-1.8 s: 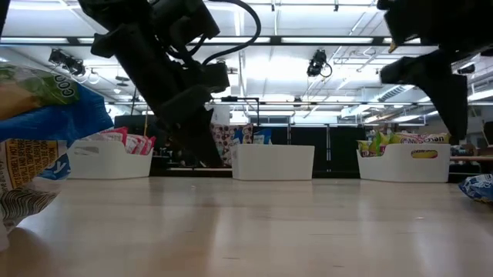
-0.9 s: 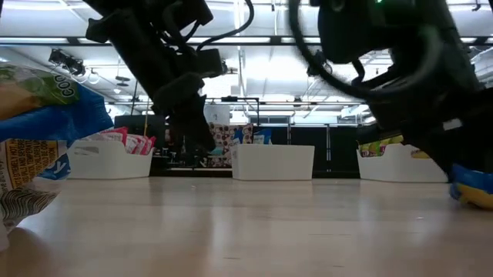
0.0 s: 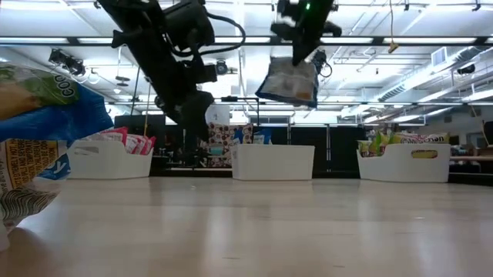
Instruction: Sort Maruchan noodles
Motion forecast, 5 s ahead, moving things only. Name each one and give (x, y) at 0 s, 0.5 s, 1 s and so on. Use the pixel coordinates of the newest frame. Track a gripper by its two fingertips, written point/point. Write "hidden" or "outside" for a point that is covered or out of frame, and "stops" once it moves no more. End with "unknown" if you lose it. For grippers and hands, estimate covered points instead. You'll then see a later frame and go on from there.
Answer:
blue Maruchan noodle packet: (289, 82) (289, 101) (290, 120) (296, 141) (306, 140) (305, 141) (290, 142) (276, 144) (270, 143) (266, 141) (269, 144)
white plastic bin of blue packets: (273, 162) (273, 162) (273, 162) (274, 162) (278, 162) (278, 162) (265, 162) (252, 162) (252, 162) (256, 162) (261, 162)
robot's left gripper: (199, 136)/(208, 141) (201, 134)/(210, 139) (202, 134)/(209, 139) (202, 135)/(207, 142) (203, 138)/(209, 143) (215, 132)/(221, 136) (218, 130)/(226, 133) (212, 134)/(221, 137) (177, 143)/(181, 152) (208, 163)/(215, 168) (228, 159)/(236, 163)
robot's right gripper: (295, 65)/(296, 65) (294, 106)/(295, 106) (293, 102)/(294, 102) (299, 129)/(300, 129) (302, 125)/(303, 125) (295, 125)/(296, 125) (277, 134)/(278, 134) (269, 129)/(270, 129) (268, 129)/(269, 129) (259, 124)/(260, 125) (265, 134)/(266, 134)

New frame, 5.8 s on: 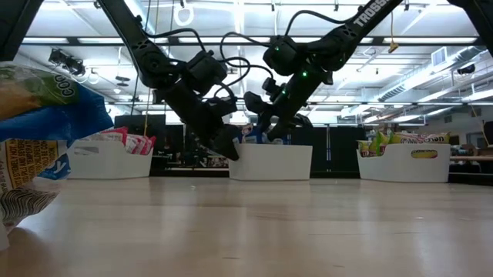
blue Maruchan noodle packet: (273, 150) (276, 150) (278, 150) (278, 151) (277, 152) (272, 153) (266, 155) (254, 151) (250, 150) stops
white plastic bin of blue packets: (270, 162) (270, 162) (270, 162) (270, 162) (270, 162) (269, 162) (267, 162) (263, 162) (261, 162) stops
robot's left gripper: (230, 157)/(238, 160) (222, 133)/(230, 136) (222, 130)/(230, 133) (216, 134)/(224, 137) (210, 160)/(218, 165) (212, 168)/(219, 174) (215, 161)/(223, 168) (219, 158)/(226, 165) (213, 157)/(219, 164) (196, 135)/(201, 143) (107, 130)/(98, 134)
robot's right gripper: (253, 136)/(264, 141) (255, 116)/(268, 120) (256, 116)/(269, 121) (276, 116)/(287, 114) (289, 150)/(294, 145) (261, 142)/(265, 143) (287, 154)/(290, 152) (264, 163)/(266, 160) (256, 151)/(259, 149) (264, 151)/(268, 149) (255, 84)/(259, 85)

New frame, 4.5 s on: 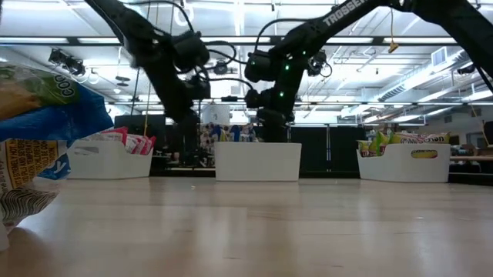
blue and yellow Maruchan noodle packet: (19, 150) (19, 150) (19, 150) (23, 151) (91, 157) (307, 169) (326, 170) (346, 171) (355, 166) (321, 137) (287, 109)
robot's left gripper: (196, 135)/(201, 143) (107, 130)/(98, 134) outside outside outside (264, 112)/(267, 100) (96, 39)/(76, 26) (57, 84)/(33, 77) (51, 88)/(24, 81) (45, 84)/(15, 72) (42, 82)/(10, 71)
robot's right gripper: (264, 151)/(268, 149) (255, 84)/(259, 85) outside/(259, 13) outside outside outside (215, 62)/(224, 76) (230, 168)/(232, 165) (301, 210)/(294, 202) (270, 186)/(270, 186) (236, 56)/(236, 56)

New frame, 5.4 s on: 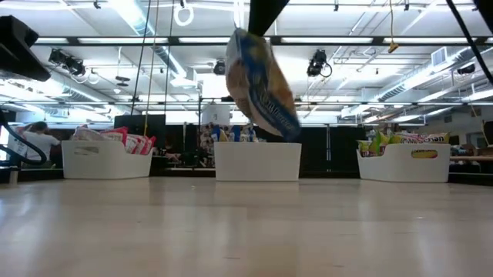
blue Maruchan noodle packet: (248, 150) (248, 150) (248, 150) (247, 150) (247, 150) (244, 150) (237, 150) (231, 150) (231, 150) (233, 150) (243, 150)
blue and yellow Maruchan noodle packet: (260, 86) (265, 113) (261, 126) (264, 131) (277, 143) (278, 150) (268, 156) (263, 147) (266, 145) (270, 146) (280, 148)
white plastic bin of blue packets: (258, 162) (258, 162) (258, 162) (258, 162) (258, 162) (255, 162) (246, 162) (242, 162) (243, 162) (246, 162) (257, 162)
robot's left gripper: (48, 77)/(16, 63) (25, 148)/outside (49, 188)/(24, 192) (47, 187)/(18, 186) (76, 161)/(57, 156) (141, 137)/(131, 128) (161, 127)/(153, 119) (163, 129)/(166, 133) (184, 144)/(187, 150) (202, 160)/(202, 167) (213, 163)/(210, 170)
robot's right gripper: (254, 47)/(254, 47) (258, 89)/(258, 89) (251, 103)/(251, 103) (254, 114)/(254, 114) (279, 122)/(279, 122) (281, 140)/(281, 140) (264, 152)/(264, 152) (253, 132)/(252, 131) (266, 137)/(266, 133) (261, 124)/(264, 116) (290, 136)/(295, 135)

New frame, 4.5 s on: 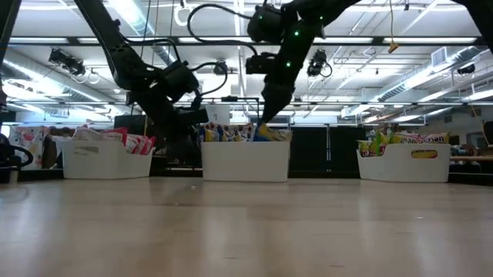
blue Maruchan noodle packet: (233, 150) (243, 150) (256, 151) (262, 151) stops
blue and yellow Maruchan noodle packet: (270, 146) (280, 148) (284, 153) (286, 152) stops
white plastic bin of blue packets: (246, 162) (257, 162) (269, 162) (274, 162) stops
robot's left gripper: (202, 160)/(202, 167) (213, 163)/(210, 170) (225, 152)/(224, 159) (213, 139)/(215, 144) (182, 92)/(184, 89) (145, 67)/(145, 66) (135, 75)/(135, 75) (129, 67)/(127, 65) stops
robot's right gripper: (261, 124)/(264, 116) (290, 136)/(295, 135) (265, 143)/(266, 139) (278, 105)/(276, 106) (309, 78)/(310, 82) (367, 52)/(367, 53) (383, 67)/(382, 68) stops

